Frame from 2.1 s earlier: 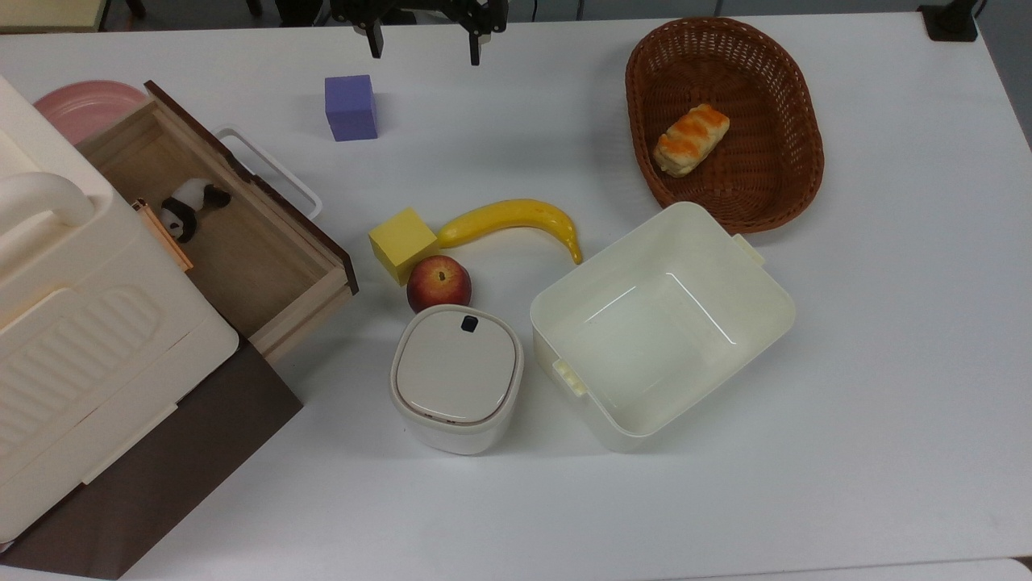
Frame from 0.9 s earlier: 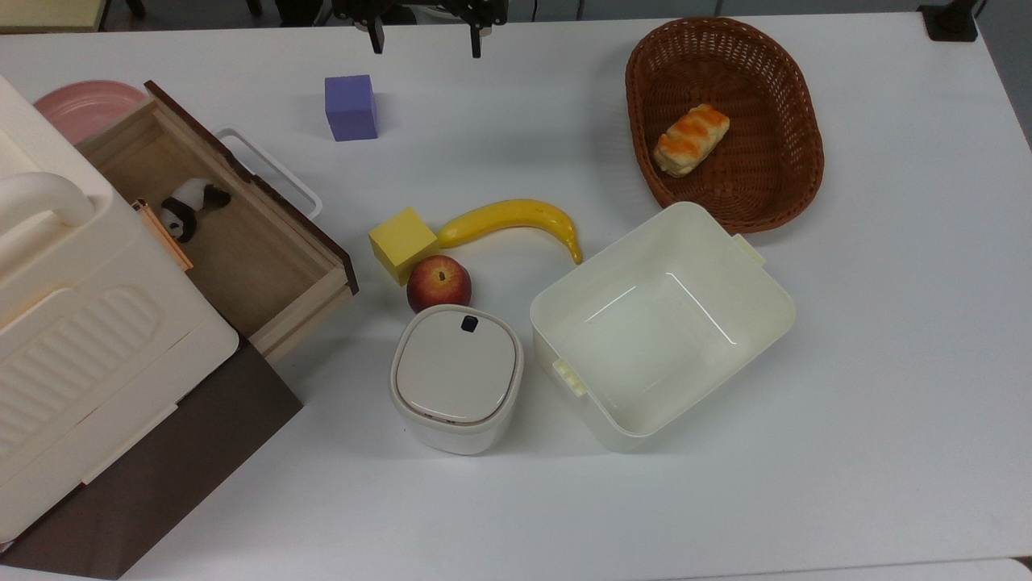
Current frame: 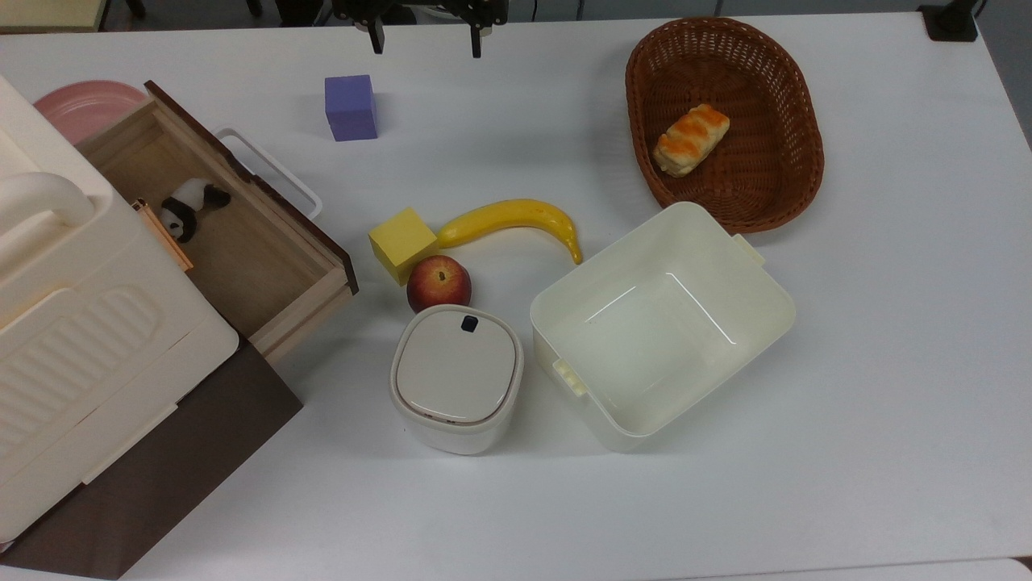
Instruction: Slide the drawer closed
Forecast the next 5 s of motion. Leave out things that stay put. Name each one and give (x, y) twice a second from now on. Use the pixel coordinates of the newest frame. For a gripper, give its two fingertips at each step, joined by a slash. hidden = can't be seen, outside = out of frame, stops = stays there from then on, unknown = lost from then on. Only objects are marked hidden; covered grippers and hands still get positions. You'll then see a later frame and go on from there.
gripper: (384, 47)/(474, 52) (384, 48)/(474, 52) (388, 49)/(477, 53) (417, 61)/(451, 62) (434, 62)/(434, 62) (433, 66)/(434, 66) (384, 117)/(385, 117) (326, 138)/(327, 138) (307, 153)/(307, 153) (290, 162)/(291, 162) (270, 163)/(271, 163)

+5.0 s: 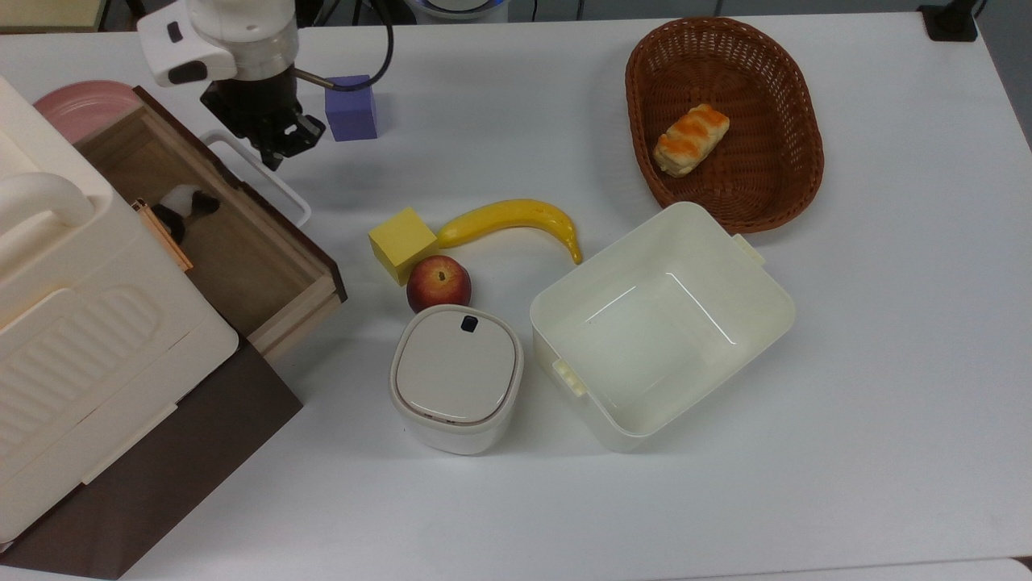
wooden drawer with white handle: (169, 253) (161, 260) (138, 276) (122, 290) (108, 302) (93, 315) (86, 321) stops
gripper: (272, 163)/(273, 163) (264, 166)/(265, 166) (243, 189)/(243, 190) (227, 198)/(228, 198) (212, 215)/(213, 215) (196, 228)/(197, 228) (187, 227)/(188, 227) (187, 227)/(188, 227) (284, 231)/(285, 231) (394, 168)/(395, 168) (380, 73)/(413, 73)

